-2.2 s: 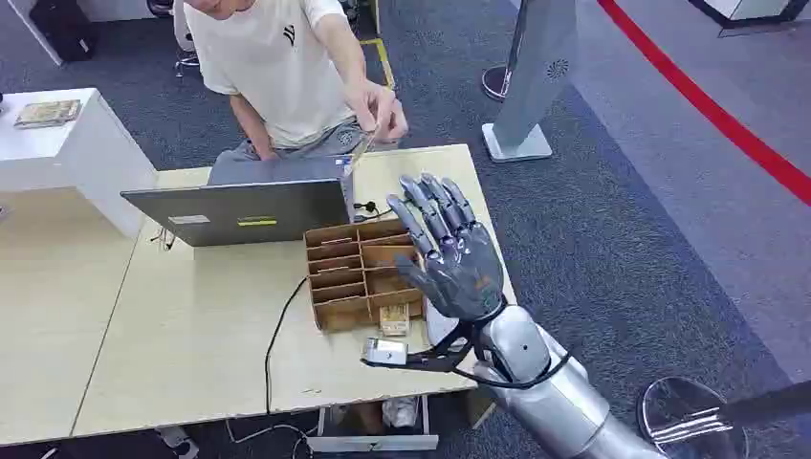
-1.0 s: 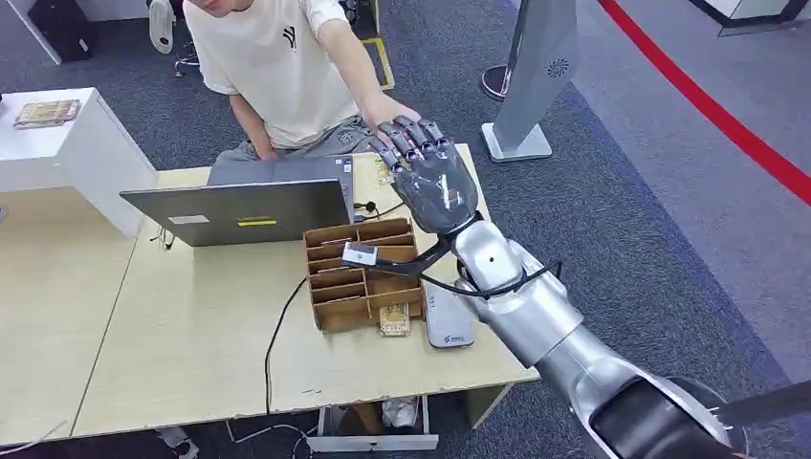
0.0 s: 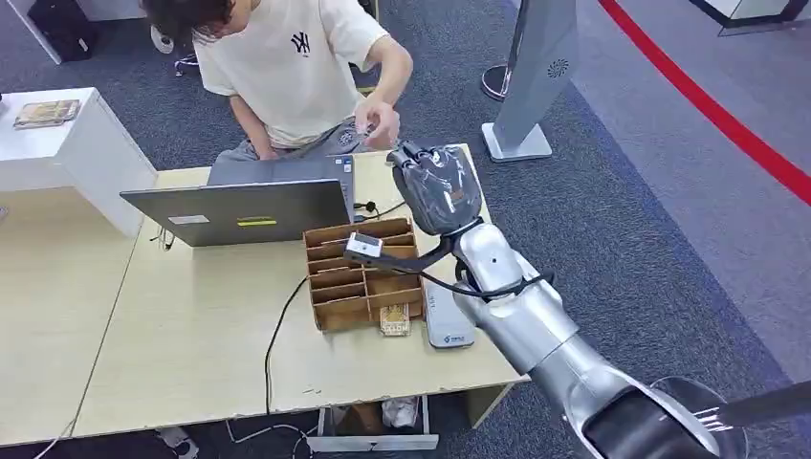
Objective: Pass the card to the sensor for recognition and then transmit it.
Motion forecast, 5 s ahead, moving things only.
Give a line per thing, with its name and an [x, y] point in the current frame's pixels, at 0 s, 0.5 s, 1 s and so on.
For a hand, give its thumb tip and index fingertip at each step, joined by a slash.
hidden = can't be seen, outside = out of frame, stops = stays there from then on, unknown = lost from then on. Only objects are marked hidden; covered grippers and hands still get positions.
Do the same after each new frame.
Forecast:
dark green and gold card: hidden [427, 186] [450, 230] [454, 253] [474, 274] [473, 286] [466, 296] [459, 307] stops
right robot hand: [399, 170]/[389, 158] [427, 181]/[424, 169] [461, 222]/[459, 211] [465, 246]/[465, 233] [484, 264]/[485, 253] [482, 277]/[484, 266] [474, 288]/[479, 278] [465, 299]/[473, 289] stops
human hand on the left: [361, 129]/[371, 139] [379, 142]/[384, 150] stops

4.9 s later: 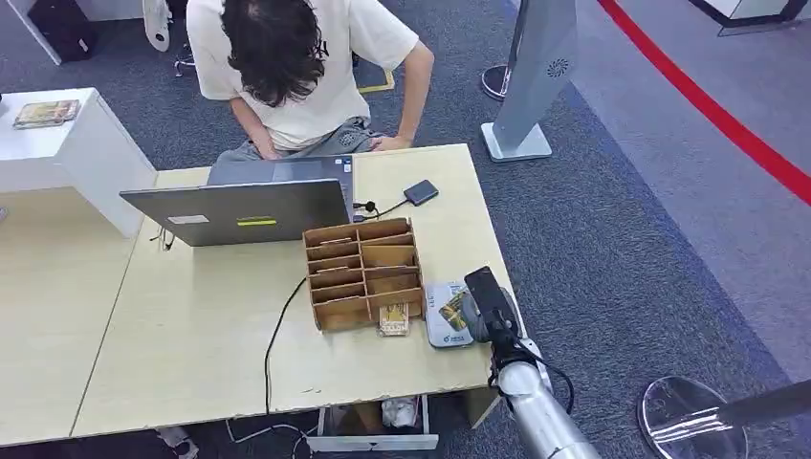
dark green and gold card: [463, 308] [464, 308] [464, 309] [463, 309] [463, 309] [461, 309] [461, 309] [460, 309] [460, 309] [463, 302] [470, 271]
right robot hand: [466, 299]/[475, 292] [468, 299]/[476, 292] [468, 299]/[476, 292] [465, 299]/[475, 292] [465, 299]/[475, 292] [464, 299]/[474, 292] [464, 299]/[474, 292] [463, 299]/[473, 292] [463, 299]/[473, 291] [465, 292]/[474, 283] [474, 263]/[476, 251]
human hand on the left: [373, 142]/[371, 151] [373, 142]/[371, 151] [374, 142]/[373, 151] [369, 143]/[366, 152] [354, 134]/[359, 142] [370, 165]/[380, 175] [375, 171]/[384, 183] stops

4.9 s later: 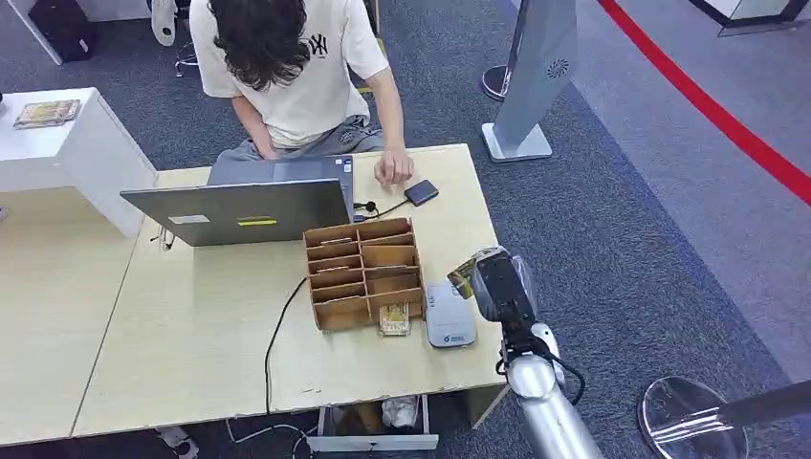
dark green and gold card: [473, 275] [462, 254] [411, 257] [370, 225] [382, 139] hidden hidden [394, 164] [363, 148] [328, 146] [342, 136]
right robot hand: [476, 268]/[479, 255] [466, 246]/[464, 234] [412, 256]/[406, 243] [365, 228]/[364, 212] [380, 148]/[379, 128] [396, 108]/[390, 88] [396, 114]/[386, 88] [393, 148]/[383, 81] [380, 198]/[404, 103] [366, 262]/[421, 165] [341, 327]/[374, 226]
human hand on the left: [376, 171]/[384, 183] [376, 171]/[384, 183] [376, 172]/[385, 183] [376, 162]/[389, 171] [367, 130]/[385, 133] [383, 112]/[397, 124] [386, 111]/[399, 122] [385, 144]/[397, 151] [356, 145]/[364, 152] [319, 145]/[328, 150] [340, 129]/[347, 136]

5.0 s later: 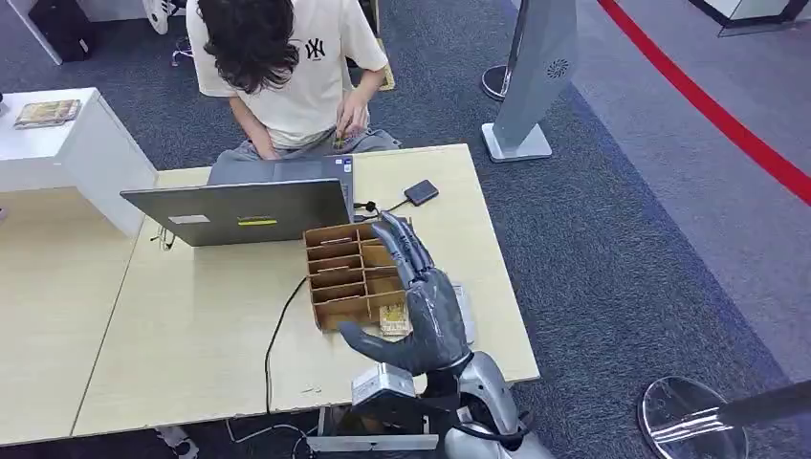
dark green and gold card: [342, 136] [356, 124] [345, 128] [344, 125] [343, 121] [340, 114] [336, 105] [336, 104] [334, 116] stops
right robot hand: [341, 327]/[374, 226] [343, 361]/[374, 262] [352, 356]/[375, 265] [368, 330]/[380, 246] [385, 303]/[385, 227] [397, 298]/[395, 225] [409, 298]/[406, 226] [399, 294]/[397, 220] [394, 278]/[390, 206] [392, 277]/[386, 208] [393, 277]/[388, 220]
human hand on the left: [340, 129]/[347, 136] [355, 117]/[364, 131] [345, 118]/[348, 127] [346, 114]/[349, 124] [347, 110]/[350, 121] [343, 106]/[341, 119] [338, 102]/[330, 116] [334, 100]/[326, 114] [337, 106]/[333, 118] stops

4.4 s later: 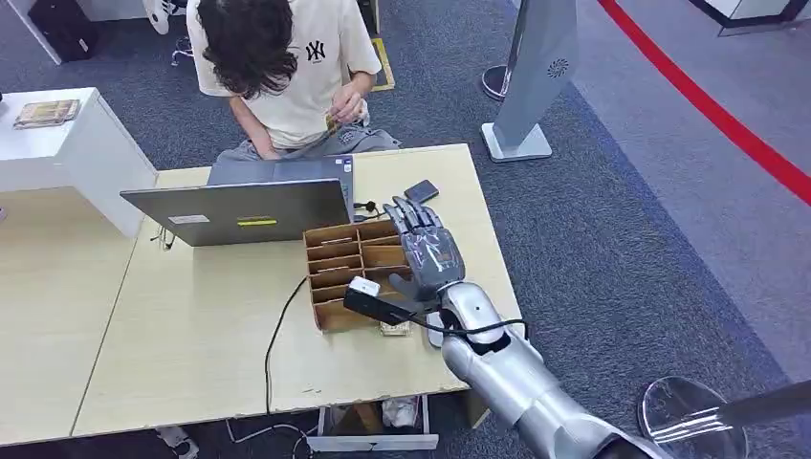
dark green and gold card: [333, 120] [335, 117] [336, 113] [338, 107] [334, 110] [333, 117] [334, 120] [336, 122] [355, 123] [370, 143] [384, 162]
thin gold card: [393, 270] [393, 270] [393, 270] [393, 270] [397, 267] [398, 264] [395, 257] [389, 230] [400, 218] [392, 184] [384, 150]
right robot hand: [392, 276]/[385, 205] [393, 277]/[388, 218] [394, 277]/[391, 230] [395, 277]/[393, 240] [396, 271]/[394, 252] [396, 268]/[393, 255] [394, 261]/[392, 248] [392, 234]/[392, 221] [412, 224]/[410, 213] [403, 191]/[402, 178] [395, 157]/[393, 144]
human hand on the left: [335, 109]/[332, 120] [335, 108]/[331, 119] [335, 106]/[330, 118] [336, 103]/[329, 116] [334, 105]/[328, 118] [335, 109]/[329, 121] [338, 109]/[336, 122] [342, 111]/[340, 121] [357, 110]/[357, 123] [360, 117]/[364, 135] [364, 123]/[370, 146]

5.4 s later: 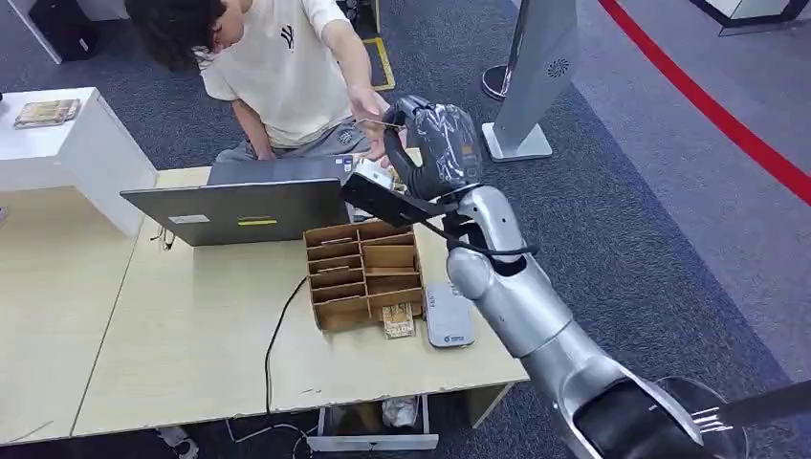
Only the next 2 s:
right robot hand: [389, 131]/[387, 117] [395, 133]/[390, 113] [402, 144]/[391, 108] [425, 180]/[413, 124] [451, 213]/[451, 155]
human hand on the left: [366, 128]/[375, 156] [369, 126]/[379, 142] [369, 124]/[379, 133] [353, 130]/[359, 138] [329, 141]/[336, 147]

